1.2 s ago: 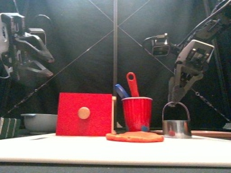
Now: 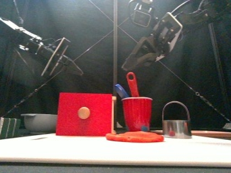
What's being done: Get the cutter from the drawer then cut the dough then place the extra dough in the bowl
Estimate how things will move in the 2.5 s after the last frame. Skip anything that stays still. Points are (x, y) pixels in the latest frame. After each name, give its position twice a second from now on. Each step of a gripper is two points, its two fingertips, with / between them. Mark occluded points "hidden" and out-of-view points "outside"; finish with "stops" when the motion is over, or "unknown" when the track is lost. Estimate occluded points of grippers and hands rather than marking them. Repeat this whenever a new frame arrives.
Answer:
robot's left gripper: (79, 74)/(81, 71) (91, 94)/(93, 92) (95, 103)/(97, 101) (94, 104)/(96, 103) stops
robot's right gripper: (125, 60)/(124, 62) (93, 76)/(93, 78) (80, 95)/(81, 96) (78, 96)/(79, 97) (74, 98)/(75, 99) (76, 101)/(77, 102)

